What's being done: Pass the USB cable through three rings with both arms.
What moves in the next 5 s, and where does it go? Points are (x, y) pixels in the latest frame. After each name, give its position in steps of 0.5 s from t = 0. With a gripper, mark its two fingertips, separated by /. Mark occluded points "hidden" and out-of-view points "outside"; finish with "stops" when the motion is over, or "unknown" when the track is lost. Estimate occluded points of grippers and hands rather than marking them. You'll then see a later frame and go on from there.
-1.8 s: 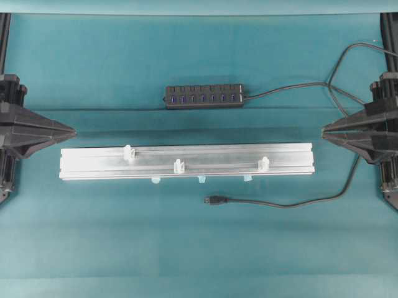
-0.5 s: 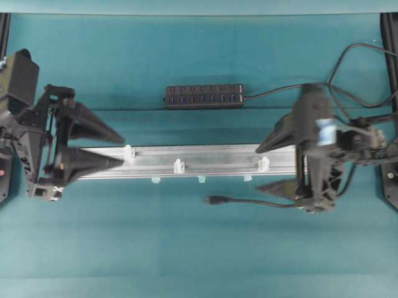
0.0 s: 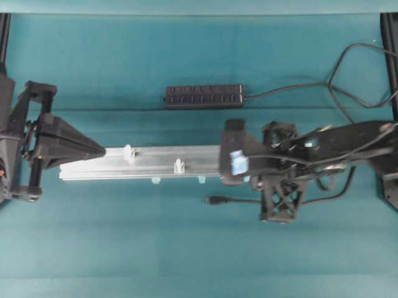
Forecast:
black USB cable: (333, 124) (333, 124) (333, 124) (333, 124) (333, 124) (334, 123) (335, 123) (344, 117) (351, 111) (349, 110) (345, 110)
robot's left gripper: (105, 151)/(105, 151) (99, 151)/(99, 151) (99, 139)/(97, 158) (99, 130)/(98, 156) (98, 129)/(98, 155) (99, 126)/(98, 152) (99, 125)/(99, 151) (102, 126)/(102, 151) (108, 128)/(108, 152) (141, 122)/(142, 152) (167, 124)/(168, 153)
robot's right gripper: (253, 184)/(253, 182) (238, 194)/(238, 193) (235, 209)/(238, 183) (237, 212)/(240, 190) (237, 211)/(238, 190) (237, 202)/(237, 201) (241, 202)/(241, 201) (277, 189)/(277, 188) (338, 173)/(338, 172) (326, 169)/(326, 168) (311, 164)/(311, 163)

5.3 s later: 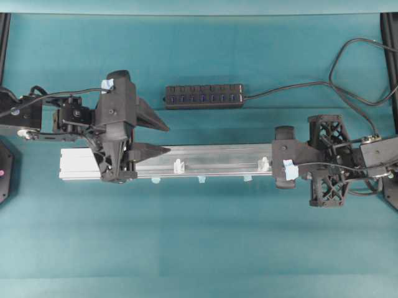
black USB cable: (344, 110) (343, 110) (342, 109) (341, 108) (341, 108) (341, 107) (340, 107) (340, 107) (340, 107) (339, 107) (336, 107)
robot's left gripper: (169, 124)/(170, 153) (172, 123)/(174, 151) (194, 128)/(196, 154) (221, 131)/(223, 157) (230, 139)/(232, 164) (251, 157)/(251, 184) (252, 147)/(253, 171) (259, 153)/(260, 178) (261, 158)/(262, 168) (262, 158)/(262, 167) (242, 158)/(242, 164)
robot's right gripper: (302, 164)/(302, 163) (295, 165)/(295, 164) (287, 164)/(287, 163) (282, 165)/(282, 164) (279, 167)/(279, 166) (279, 165)/(279, 164) (279, 165)/(279, 164) (277, 165)/(277, 164) (275, 165)/(275, 164) (277, 164)/(277, 163) (278, 162)/(281, 152)

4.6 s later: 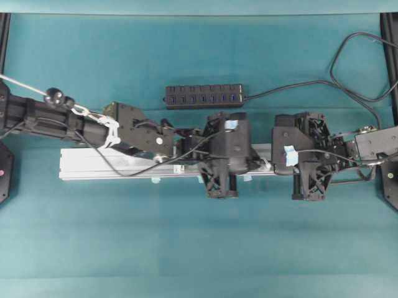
black USB cable: (339, 107) (335, 107) (332, 107) (328, 107) (328, 107) (328, 107) (328, 107) (328, 107) (327, 107) (326, 107) (323, 108)
robot's left gripper: (259, 159)/(259, 168) (240, 157)/(240, 163) (237, 154)/(237, 160) (228, 159)/(228, 165) (228, 160)/(228, 166) (229, 160)/(229, 165) (229, 158)/(229, 164) (231, 158)/(231, 164) (230, 159)/(230, 165) (226, 152)/(226, 186) (151, 141)/(150, 170)
robot's right gripper: (278, 163)/(278, 162) (279, 165)/(285, 145) (252, 176)/(258, 151) (240, 176)/(244, 156) (240, 167)/(241, 166) (240, 167)/(241, 166) (239, 174)/(242, 160) (239, 172)/(241, 160) (239, 167)/(239, 166) (238, 166)/(238, 165) (232, 164)/(232, 163)

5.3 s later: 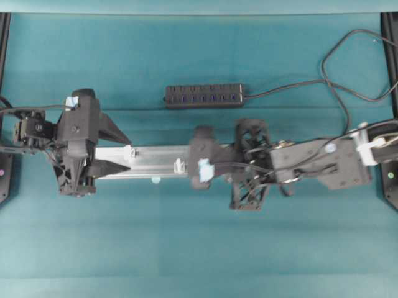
black USB cable: (321, 109) (317, 110) (315, 111) (311, 111) (309, 111) stops
robot's left gripper: (130, 141)/(129, 170) (131, 143)/(130, 171) (135, 141)/(135, 169) (150, 139)/(150, 167) (163, 144)/(164, 170) (158, 145)/(160, 170) (170, 148)/(172, 171) (176, 154)/(178, 171) (176, 162)/(177, 174) (178, 165)/(178, 170) (171, 167)/(172, 172)
robot's right gripper: (228, 168)/(228, 167) (208, 167)/(208, 166) (203, 164)/(203, 164) (190, 164)/(190, 163) (189, 166)/(189, 165) (188, 167)/(188, 166) (187, 167)/(187, 166) (188, 167)/(188, 166) (187, 167)/(187, 166) (187, 167)/(187, 166) (189, 170)/(190, 161)

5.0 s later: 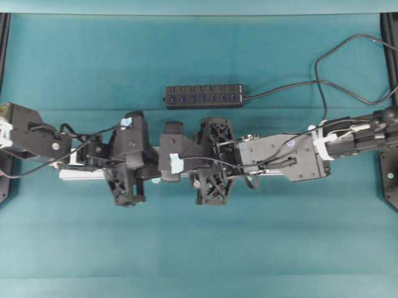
black USB cable: (306, 112) (300, 113) (293, 114) (292, 114) (291, 114) (289, 114) stops
robot's left gripper: (171, 167)/(171, 172) (158, 167)/(158, 173) (150, 158)/(150, 163) (148, 156)/(148, 162) (147, 155)/(148, 161) (126, 146)/(127, 162) (89, 138)/(89, 162) (68, 135)/(68, 158) stops
robot's right gripper: (190, 170)/(190, 161) (194, 178)/(196, 145) (165, 177)/(168, 144) (147, 167)/(149, 147) (148, 160)/(148, 158) (152, 158)/(152, 157) (155, 158)/(155, 156) (150, 156)/(150, 154) (159, 147)/(159, 146) (155, 150)/(155, 149) (150, 153)/(150, 151)

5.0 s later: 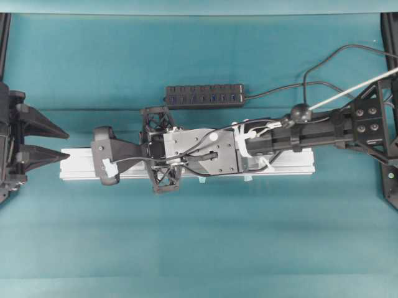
robot's left gripper: (66, 134)/(67, 156) (66, 134)/(68, 156) (66, 134)/(67, 156) (72, 137)/(73, 159) (92, 142)/(93, 163) (98, 142)/(100, 163) (106, 143)/(107, 158) (119, 146)/(120, 158) (123, 148)/(124, 160) (115, 146)/(116, 163) (117, 140)/(119, 175)
robot's right gripper: (150, 153)/(150, 152) (154, 151)/(154, 150) (148, 149)/(148, 148) (140, 149)/(140, 148) (143, 154)/(143, 153) (139, 154)/(139, 153) (140, 154)/(140, 153) (143, 154)/(142, 153) (144, 153)/(143, 152) (140, 154)/(140, 153) (137, 154)/(137, 153)

